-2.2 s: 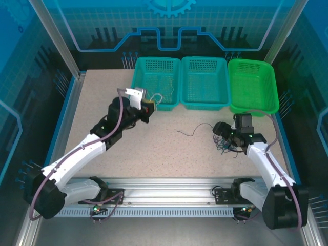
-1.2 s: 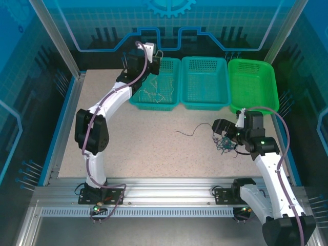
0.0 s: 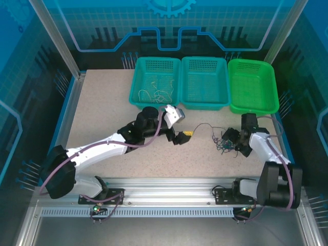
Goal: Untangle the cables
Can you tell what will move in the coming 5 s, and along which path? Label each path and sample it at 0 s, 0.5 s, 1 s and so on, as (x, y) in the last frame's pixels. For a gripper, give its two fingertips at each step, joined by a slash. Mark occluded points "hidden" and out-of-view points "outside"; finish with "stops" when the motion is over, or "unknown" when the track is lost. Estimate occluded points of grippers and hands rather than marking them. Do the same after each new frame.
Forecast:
black cable: (207, 133) (205, 132) (203, 134) (196, 131) (189, 129) (186, 123) (182, 121) (176, 123) (173, 127) (167, 128) (160, 126)
dark blue cable: (222, 143) (217, 141) (215, 139) (206, 133) (198, 128) (213, 130) (225, 135) (216, 140) (208, 146) stops
green cable: (226, 143) (223, 140) (220, 136) (212, 130) (204, 123) (220, 125) (233, 128) (224, 133) (214, 140) (211, 143) (211, 143)
robot's left gripper: (183, 114)/(192, 131) (188, 119)/(194, 139) (186, 122)/(193, 140) (184, 124)/(190, 141) (178, 116)/(186, 127) (175, 114)/(175, 114) (150, 108)/(151, 108) (134, 110)/(134, 110) (146, 105)/(146, 105) (141, 105)/(141, 105) (119, 107)/(120, 107)
robot's right gripper: (226, 139)/(240, 150) (221, 138)/(230, 145) (224, 139)/(224, 139) (215, 123)/(215, 123) (208, 120)/(208, 120) (224, 124)/(224, 124) (240, 132)/(241, 132) (232, 130)/(232, 131) (214, 132)/(221, 134) (206, 142)/(214, 143) (206, 141)/(212, 141)

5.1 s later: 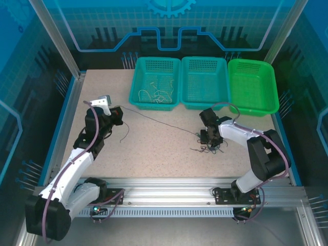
black cable: (159, 126) (164, 124) (170, 122) (174, 120) (171, 117) (145, 119) (143, 122) (148, 120) (154, 116) (189, 69) (197, 79)
dark blue cable: (207, 148) (203, 144) (199, 140) (196, 138) (194, 139) (206, 144) (206, 146) stops
green cable: (211, 143) (206, 135) (201, 128) (197, 122) (195, 120) (211, 133) (214, 140) stops
robot's left gripper: (119, 108)/(119, 107) (109, 111)/(109, 111) (115, 115)/(124, 113) (164, 115)/(172, 128) (173, 108)/(174, 110) (141, 85)/(141, 85) (139, 78)/(140, 78) (146, 75)/(146, 75) (139, 76)/(146, 79) (137, 91)/(149, 100) (139, 98)/(152, 109)
robot's right gripper: (204, 141)/(211, 141) (203, 141)/(204, 141) (203, 126)/(203, 126) (196, 123)/(196, 123) (194, 125)/(194, 125) (211, 128)/(211, 128) (204, 129)/(214, 129) (157, 121)/(164, 113) (151, 105)/(151, 105) (194, 25)/(194, 25) (196, 63)/(196, 63)

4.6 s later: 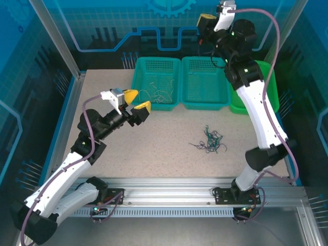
black cable: (197, 57) (197, 85) (200, 85) stops
dark blue cable: (205, 147) (205, 147) (205, 147) (205, 147) (203, 145) (197, 136) (191, 126) (194, 126) (201, 123) (196, 124) (199, 125)
green cable: (213, 139) (213, 139) (213, 139) (213, 140) (211, 140) (206, 130) (199, 117) (203, 117) (223, 121) (229, 123) (219, 113)
robot's left gripper: (138, 92)/(149, 102) (140, 99)/(152, 109) (149, 103)/(161, 113) (171, 119)/(181, 131) (173, 116)/(184, 129) (173, 117)/(184, 129) (176, 123)/(182, 140) (178, 128)/(178, 129) (163, 119)/(163, 119) (144, 114)/(144, 114) (158, 123)/(164, 129)
robot's right gripper: (201, 17)/(201, 17) (194, 74)/(199, 75) (202, 80)/(214, 83) (215, 130)/(227, 135) (209, 142)/(213, 143) (207, 129)/(207, 129) (195, 119)/(196, 119) (196, 119)/(197, 119) (231, 123)/(232, 124) (231, 125)/(232, 126) (220, 108)/(221, 108)

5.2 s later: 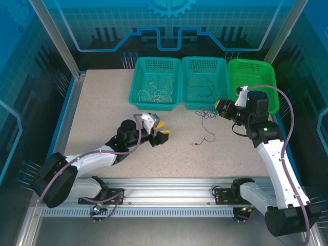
dark blue cable: (205, 125) (198, 125) (196, 128) (184, 125) (172, 123) (163, 122) (163, 122) (161, 125) (159, 126) (156, 126) (167, 131)
green cable: (215, 108) (215, 108) (216, 113) (207, 121) (199, 128) (192, 134) (192, 135) (197, 139) (214, 137) (231, 136) (220, 125)
robot's left gripper: (165, 123)/(171, 131) (197, 120)/(203, 130) (198, 118)/(198, 118) (167, 108)/(167, 108) (142, 107)/(142, 107) (137, 104)/(137, 104) (137, 104)/(137, 104) (125, 104)/(125, 104) (98, 110)/(99, 110) (96, 113)/(96, 113) (119, 111)/(124, 111)
robot's right gripper: (217, 104)/(218, 104) (217, 103)/(218, 104) (219, 110)/(220, 110) (234, 127)/(236, 129) (238, 134)/(239, 136) (226, 131)/(231, 134) (186, 130)/(198, 129) (195, 132)/(195, 132) (235, 134)/(236, 134) (236, 132)/(236, 132) (223, 116)/(223, 116)

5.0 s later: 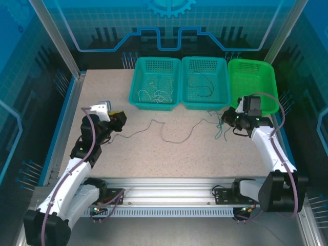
dark blue cable: (167, 131) (177, 130) (176, 131) (166, 129) (163, 130) (161, 128) (156, 127) (150, 127) (143, 129) (144, 133) (147, 116)
green cable: (220, 125) (214, 118) (211, 118) (225, 128) (216, 138) (213, 140) stops
robot's left gripper: (118, 111)/(124, 111) (175, 120)/(179, 126) (198, 112)/(201, 119) (181, 109)/(182, 110) (172, 105)/(172, 105) (171, 98)/(172, 99) (168, 97)/(169, 97) (160, 96)/(160, 96) (145, 103)/(145, 103) (143, 103)/(143, 103) (129, 101)/(143, 104)
robot's right gripper: (223, 117)/(224, 117) (217, 106)/(217, 106) (212, 106)/(212, 106) (232, 112)/(233, 113) (220, 131)/(225, 133) (188, 129)/(198, 126) (161, 142)/(169, 134) (150, 133)/(163, 123) (150, 138)/(160, 129) (145, 127)/(151, 121) (149, 89)/(149, 89)

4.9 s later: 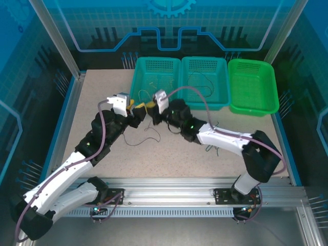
dark blue cable: (144, 132) (158, 53) (192, 19) (203, 46) (199, 76) (197, 88) (197, 93) (197, 94) (197, 94) (198, 91) (198, 91)
robot's left gripper: (133, 101)/(144, 104) (126, 101)/(144, 107) (130, 104)/(148, 112) (134, 103)/(151, 111) (136, 103)/(153, 111) (134, 104)/(151, 111) (136, 105)/(153, 112) (143, 108)/(157, 118) (157, 122)/(166, 138) (167, 134)/(174, 151) (175, 139)/(181, 158)
robot's right gripper: (147, 106)/(147, 105) (172, 29)/(172, 28) outside outside outside (204, 60)/(208, 61) (206, 62)/(221, 70) (195, 106)/(210, 112) (190, 112)/(191, 112) (194, 84)/(194, 84) (203, 86)/(216, 90)

